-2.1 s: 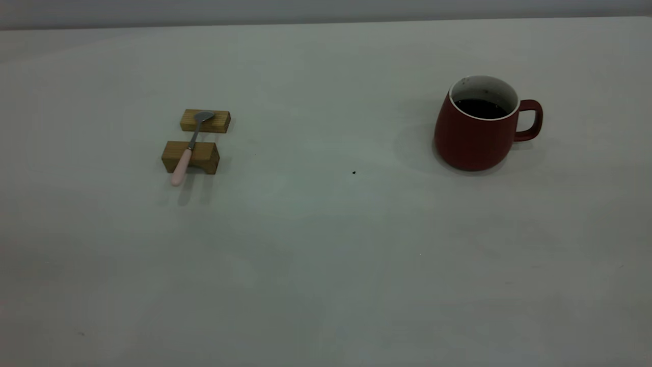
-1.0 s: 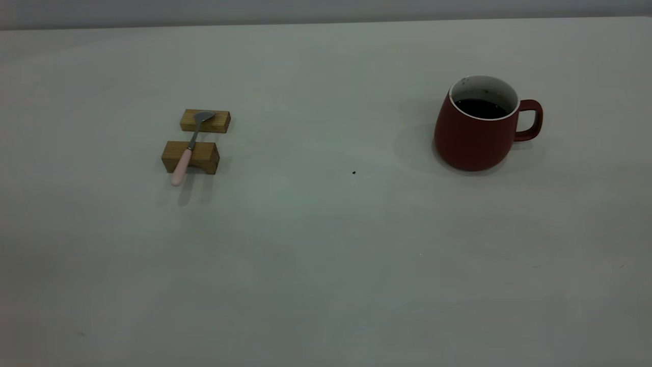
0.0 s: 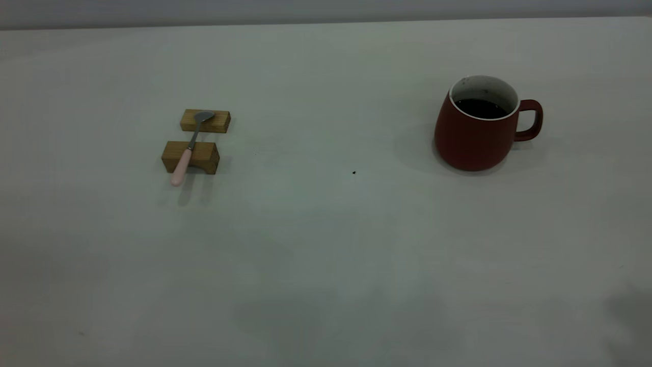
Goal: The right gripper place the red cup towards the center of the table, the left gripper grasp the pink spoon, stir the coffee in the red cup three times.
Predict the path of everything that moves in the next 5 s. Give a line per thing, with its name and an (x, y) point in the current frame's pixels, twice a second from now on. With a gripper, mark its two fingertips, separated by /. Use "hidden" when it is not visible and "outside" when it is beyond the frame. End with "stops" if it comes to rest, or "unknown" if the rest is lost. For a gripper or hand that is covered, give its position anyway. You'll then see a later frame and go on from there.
red cup: (481, 123) (481, 123) (481, 123) (476, 122) (454, 117) (432, 112) (392, 110) (348, 112) stops
robot's right gripper: outside outside (605, 59)/(632, 25) (566, 98)/(578, 72) (537, 120)/(543, 92) (506, 123)/(512, 96) (413, 117)/(419, 90) (384, 98)/(393, 71) outside outside outside

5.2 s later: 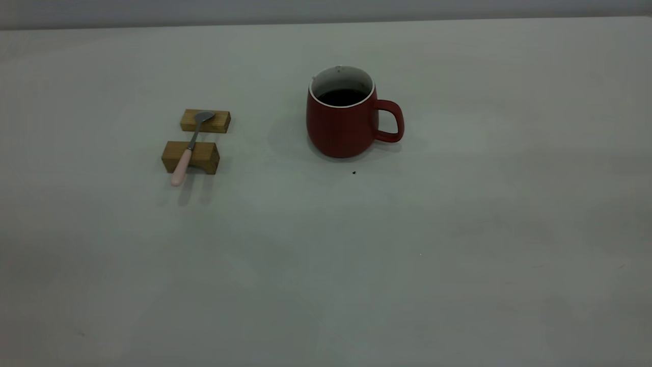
pink-handled spoon: (191, 149) (191, 149) (191, 149) (191, 149) (191, 149) (191, 149) (191, 149) (191, 149) (191, 149) (190, 149) (187, 134)
robot's left gripper: outside outside outside outside outside outside (63, 114)/(117, 109) (131, 157)/(179, 156) (144, 171)/(189, 170) (155, 181)/(199, 180) (171, 183)/(184, 182)

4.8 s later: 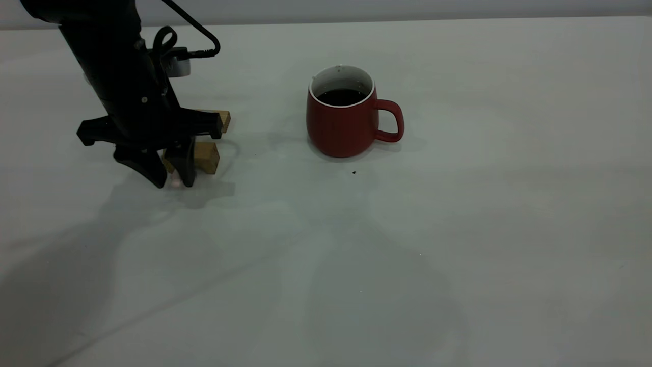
pink-handled spoon: (188, 149) (186, 101) (268, 29) (320, 10) (323, 22) (336, 46) (347, 60) (351, 69) (359, 77) (348, 74) (346, 77)
robot's left gripper: (163, 182)/(191, 181) (176, 137)/(190, 134) (318, 20)/(325, 4) outside outside outside (376, 43)/(373, 35) (395, 41)/(391, 33) (367, 54)/(364, 47) (398, 44)/(395, 36) (355, 51)/(352, 45)

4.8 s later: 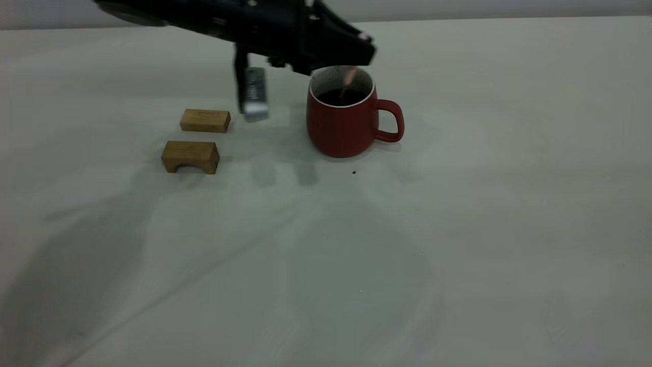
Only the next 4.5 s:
pink-handled spoon: (347, 83) (346, 70) (354, 81) (354, 92) (359, 91) stops
robot's left gripper: (370, 56)/(367, 50) (376, 41)/(372, 33) (375, 54)/(373, 45) (366, 75)/(366, 49) (302, 75)/(331, 35) outside outside outside outside outside

